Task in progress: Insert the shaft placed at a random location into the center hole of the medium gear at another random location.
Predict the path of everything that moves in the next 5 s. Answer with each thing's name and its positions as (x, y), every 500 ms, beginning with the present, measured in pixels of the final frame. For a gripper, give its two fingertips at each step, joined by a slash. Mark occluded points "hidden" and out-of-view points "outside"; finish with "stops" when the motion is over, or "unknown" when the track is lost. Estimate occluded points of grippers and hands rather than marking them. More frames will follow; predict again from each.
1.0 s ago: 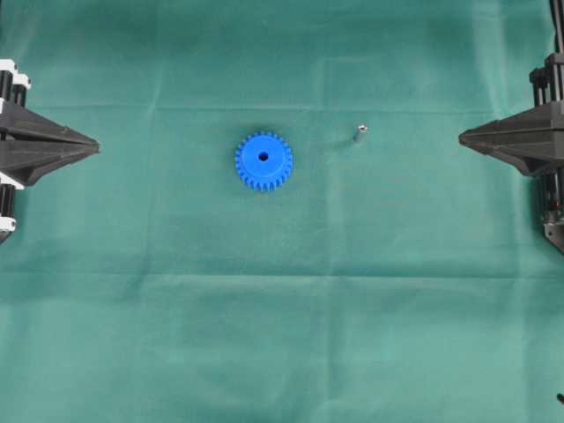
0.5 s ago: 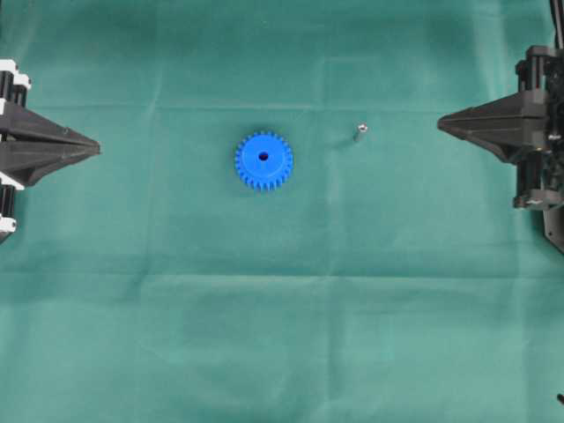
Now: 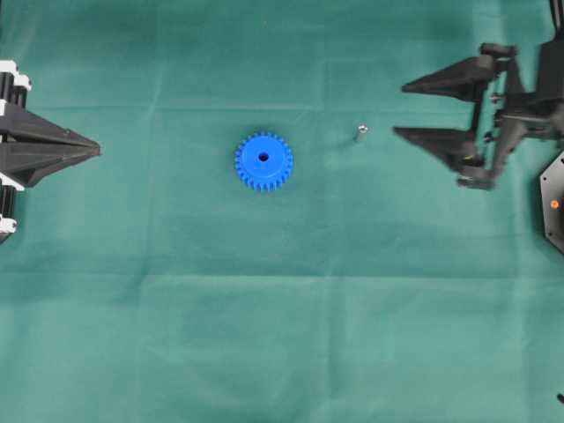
small metal shaft: (360, 133) (360, 133) (360, 133) (360, 132) (358, 128) (358, 123) (327, 127) (274, 136) (262, 142) (261, 146) (261, 147)
robot's right gripper: (386, 135)/(397, 81) (354, 146)/(367, 99) (351, 151)/(365, 109) (353, 131)/(355, 125) (353, 128)/(356, 121) (353, 115)/(355, 108) (338, 114)/(340, 107) (265, 133)/(267, 126) (253, 137)/(255, 129) (250, 141)/(252, 134) (249, 139)/(251, 131)

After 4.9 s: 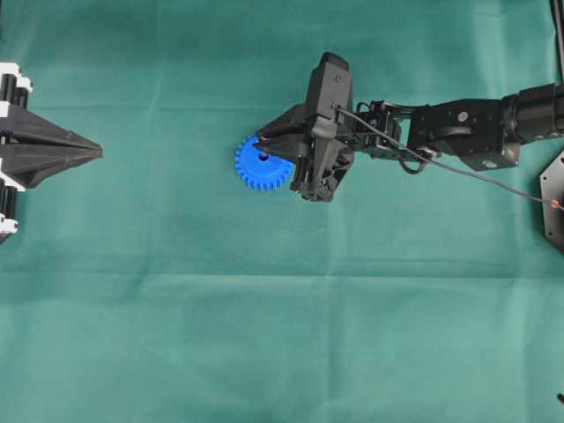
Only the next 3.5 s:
robot's right gripper: (250, 141)/(252, 134) (249, 141)/(250, 133) (252, 147)/(253, 139) (253, 152)/(254, 145) (252, 154)/(254, 146) (252, 156)/(254, 144) (248, 174)/(257, 130) (245, 164)/(254, 116)

